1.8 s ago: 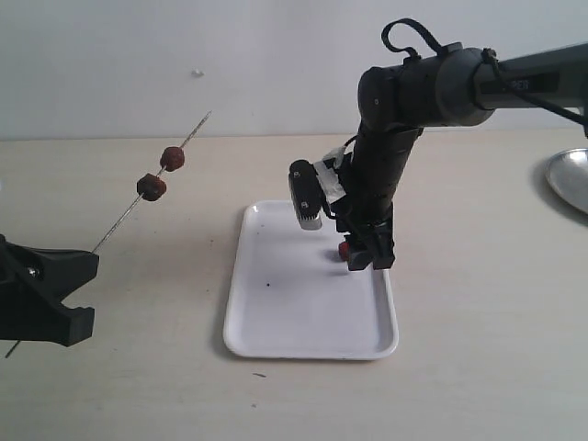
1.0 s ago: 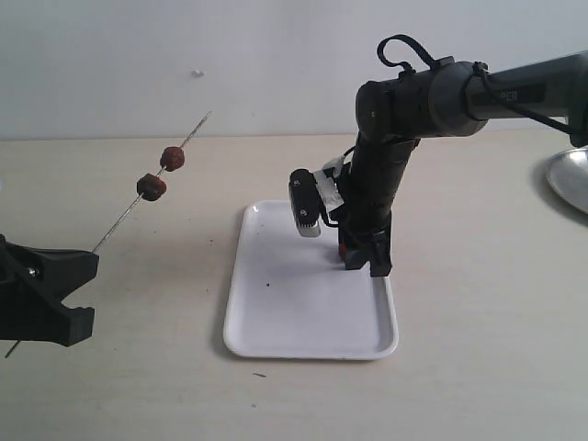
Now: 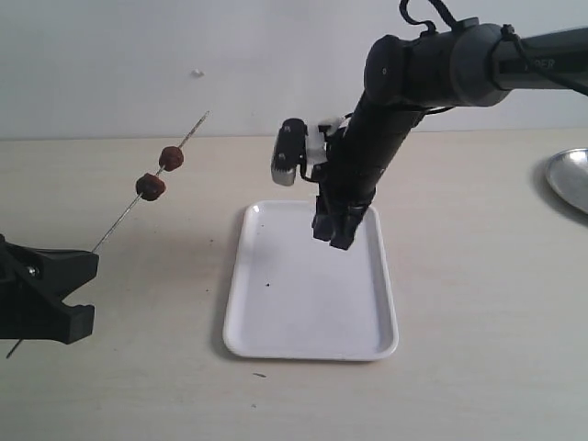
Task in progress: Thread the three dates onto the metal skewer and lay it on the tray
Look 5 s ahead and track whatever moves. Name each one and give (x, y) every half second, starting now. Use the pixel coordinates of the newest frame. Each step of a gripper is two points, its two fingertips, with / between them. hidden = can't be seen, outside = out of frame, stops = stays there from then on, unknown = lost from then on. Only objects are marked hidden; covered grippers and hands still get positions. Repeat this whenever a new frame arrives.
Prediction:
thin metal skewer: (107, 234) (100, 244) (92, 254) (102, 245) (115, 231) (120, 227) (119, 228) (119, 227) (122, 222) (123, 218) (124, 208)
dark red date: (150, 187) (142, 196) (134, 204) (142, 195) (155, 182) (159, 178) (159, 179) (159, 179) (161, 173) (162, 168) (161, 158)
dark red date: (171, 158) (162, 168) (152, 177) (161, 167) (174, 152) (179, 147) (179, 149) (179, 148) (181, 143) (181, 138) (180, 128)
robot's left gripper: (90, 263)/(93, 263) (88, 267)/(90, 267) (77, 281)/(79, 282) (94, 268)/(96, 269) (105, 255)/(107, 256) (106, 255)/(108, 256) (102, 260)/(104, 260) (104, 257)/(106, 258) (109, 250)/(111, 251) (108, 250)/(111, 250) (113, 240)/(115, 240)
robot's right gripper: (321, 240)/(323, 222) (263, 184)/(281, 179) (222, 133)/(241, 142) (210, 100)/(226, 115) (203, 83)/(217, 102) (196, 81)/(209, 101) (198, 78)/(211, 98) (204, 79)/(217, 98) (202, 77)/(215, 97) (204, 73)/(216, 93) (197, 72)/(209, 92)

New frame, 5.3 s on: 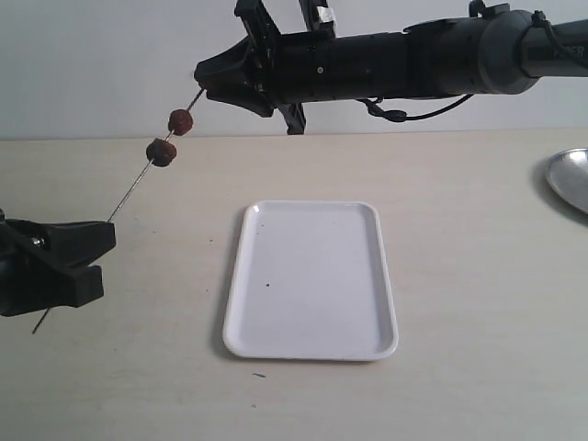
thin metal skewer: (124, 202) (155, 180) (170, 168) (170, 169) (171, 173) (171, 177) (169, 183) (167, 189) stops
dark red date: (161, 152) (183, 137) (193, 126) (196, 126) (199, 129) (200, 133) (199, 140) (198, 148) stops
dark red date: (180, 122) (196, 108) (202, 101) (205, 105) (208, 109) (209, 113) (208, 122) (208, 130) stops
dark red date: hidden hidden hidden (214, 90) (216, 93) (219, 99) (218, 106) (218, 114) stops
robot's left gripper: (110, 232)/(113, 232) (145, 214)/(147, 215) (162, 207)/(164, 207) (163, 205)/(165, 205) (162, 206)/(164, 206) (162, 206)/(164, 206) (161, 207)/(164, 208) (156, 221)/(158, 221) stops
robot's right gripper: (194, 71)/(206, 91) (194, 71)/(206, 91) (192, 71)/(204, 91) (183, 64)/(207, 100) (183, 71)/(212, 104) (195, 78)/(225, 108) (279, 67)/(300, 81) (400, 89)/(400, 89) outside outside outside

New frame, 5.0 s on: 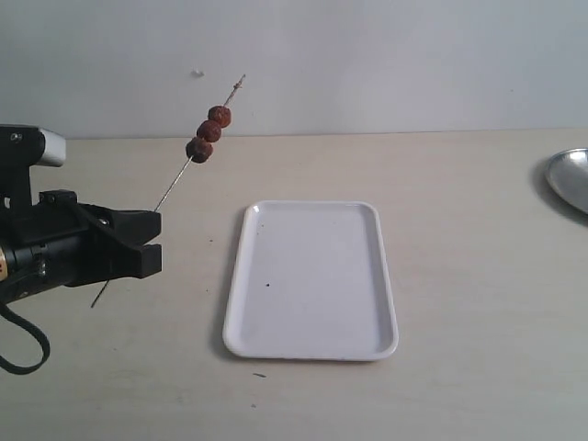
thin metal skewer: (168, 191) (166, 199) (158, 219) (176, 212) (194, 206) (257, 214) (295, 249) (302, 268) (309, 275) (310, 288) (310, 291)
dark red date: (199, 150) (198, 158) (190, 177) (208, 170) (225, 163) (284, 175) (318, 217) (323, 238) (326, 245) (327, 252) (327, 254)
dark red date: (210, 131) (208, 140) (200, 161) (217, 153) (235, 145) (293, 158) (324, 204) (328, 227) (330, 234) (332, 240) (332, 241)
dark red date: (220, 117) (219, 126) (210, 148) (228, 139) (245, 130) (302, 144) (331, 193) (334, 218) (335, 224) (337, 229) (337, 230)
robot's left gripper: (156, 222)/(158, 222) (154, 229)/(156, 230) (145, 247)/(147, 247) (151, 238)/(153, 238) (169, 236)/(171, 236) (263, 248)/(265, 248) (287, 274)/(289, 274) (292, 290)/(297, 290) (265, 295)/(310, 300) (262, 274)/(312, 281) (292, 240)/(294, 240)

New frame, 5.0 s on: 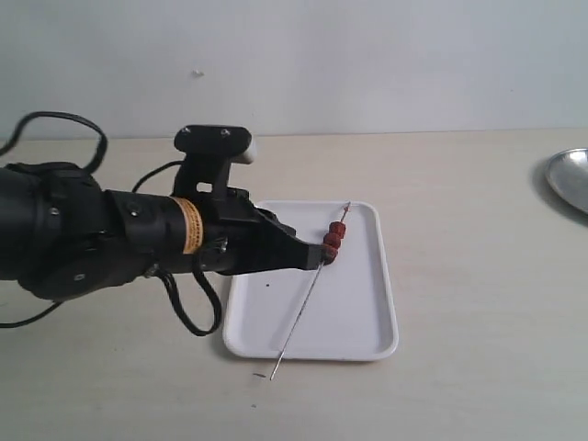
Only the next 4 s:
robot's left gripper: (292, 240)/(294, 240) (222, 246)/(223, 246) (22, 230)/(22, 231) outside outside outside outside stops

